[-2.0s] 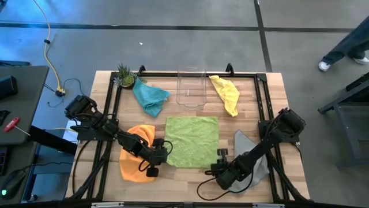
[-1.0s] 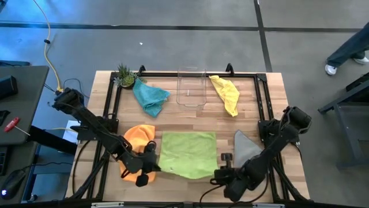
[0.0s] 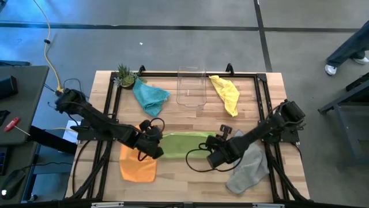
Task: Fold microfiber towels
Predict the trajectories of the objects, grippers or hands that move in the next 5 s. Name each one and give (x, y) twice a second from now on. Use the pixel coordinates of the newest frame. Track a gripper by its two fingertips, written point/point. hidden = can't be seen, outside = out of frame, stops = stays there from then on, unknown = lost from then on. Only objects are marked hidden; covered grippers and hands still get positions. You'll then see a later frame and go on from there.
green microfiber towel: (187, 145) (187, 145) (187, 145) (191, 144) (195, 143) (195, 143) (195, 145) (193, 148) (193, 148) (192, 146) (191, 144)
robot's left gripper: (162, 137)/(162, 137) (162, 135)/(163, 137) (163, 142)/(163, 145) (164, 150)/(164, 150) (170, 144)/(170, 144) (171, 138)/(171, 138) (170, 146)/(170, 146) (171, 163)/(171, 163) (165, 156)/(165, 156) (165, 155)/(165, 155) (168, 161)/(168, 161)
robot's right gripper: (213, 139)/(213, 139) (211, 138)/(212, 136) (211, 146)/(212, 145) (211, 152)/(211, 152) (217, 141)/(217, 141) (216, 153)/(216, 153) (224, 146)/(224, 146) (222, 143)/(223, 142) (219, 140)/(219, 140) (215, 126)/(215, 126) (214, 136)/(214, 135)

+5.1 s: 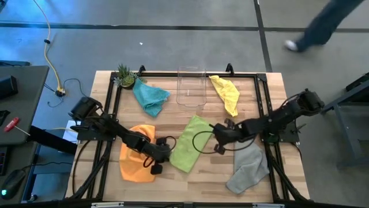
green microfiber towel: (191, 144) (192, 144) (193, 144) (198, 146) (198, 146) (197, 145) stops
robot's left gripper: (170, 161)/(170, 161) (168, 169)/(168, 169) (172, 157)/(172, 157) (173, 157)/(173, 157) (178, 165)/(178, 165) (181, 173)/(181, 173) (172, 162)/(172, 162) stops
robot's right gripper: (214, 138)/(214, 138) (205, 145)/(205, 145) (199, 146)/(199, 146) (207, 148)/(207, 148) (214, 135)/(214, 135) (205, 127)/(205, 127) (196, 124)/(196, 124) (186, 132)/(186, 132) (189, 139)/(189, 139) (193, 138)/(193, 137) (201, 144)/(201, 144)

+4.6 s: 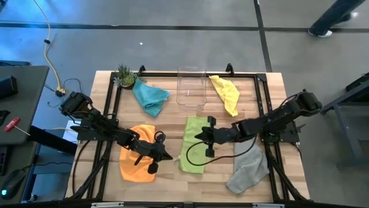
robot's right gripper: (195, 137)/(195, 137) (202, 146)/(202, 146) (203, 149)/(203, 149) (203, 149)/(203, 149) (203, 150)/(203, 150) (204, 153)/(204, 153) (205, 156)/(205, 153) (205, 157)/(205, 149) (206, 173)/(203, 164) (202, 178)/(200, 169) (204, 179)/(201, 171)

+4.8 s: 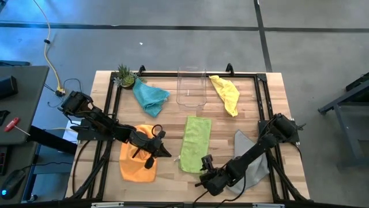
robot's left gripper: (171, 157)/(171, 157) (171, 157)/(171, 157) (171, 157)/(171, 157) (171, 156)/(171, 156) (171, 157)/(171, 157) (171, 157)/(171, 157) (171, 157)/(171, 157) (171, 157)/(171, 157) (171, 157)/(171, 157) (172, 154)/(172, 154) (175, 145)/(175, 145)
robot's right gripper: (203, 179)/(201, 170) (204, 179)/(203, 174) (204, 179)/(202, 172) (202, 181)/(199, 173) (204, 179)/(202, 171) (208, 174)/(205, 167) (204, 174)/(203, 166) (204, 178)/(202, 170) (203, 176)/(202, 171) (201, 172)/(201, 172) (199, 171)/(199, 171)

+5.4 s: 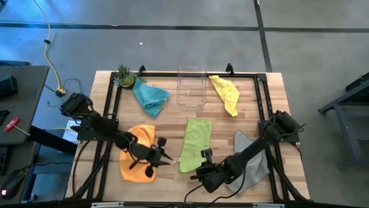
green microfiber towel: (196, 146) (196, 145) (195, 145) (195, 145) (191, 146) (188, 147) stops
robot's left gripper: (173, 160)/(172, 164) (182, 167)/(179, 175) (183, 164)/(181, 170) (179, 164)/(179, 164) (176, 169)/(176, 169) (177, 147)/(177, 147) (177, 140)/(177, 140) (180, 139)/(180, 139) (181, 139)/(181, 140) (180, 138)/(182, 142) (177, 138)/(178, 143)
robot's right gripper: (198, 168)/(198, 168) (198, 168)/(198, 168) (198, 169)/(198, 169) (200, 170)/(200, 170) (200, 172)/(200, 172) (200, 150)/(200, 150) (200, 141)/(200, 140) stops

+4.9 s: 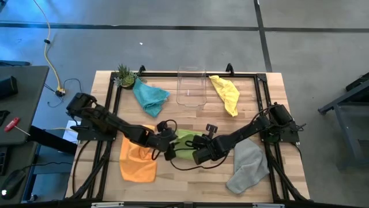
robot's left gripper: (178, 137)/(179, 142) (173, 137)/(174, 141) (170, 136)/(172, 142) (174, 141)/(174, 141) (178, 130)/(178, 135) (180, 131)/(180, 134) (180, 130)/(180, 130) (179, 126)/(179, 126) (178, 125)/(178, 125) (177, 121)/(178, 123) (175, 136)/(174, 139)
robot's right gripper: (200, 138)/(200, 138) (200, 138)/(200, 138) (198, 136)/(199, 133) (200, 137)/(201, 135) stops

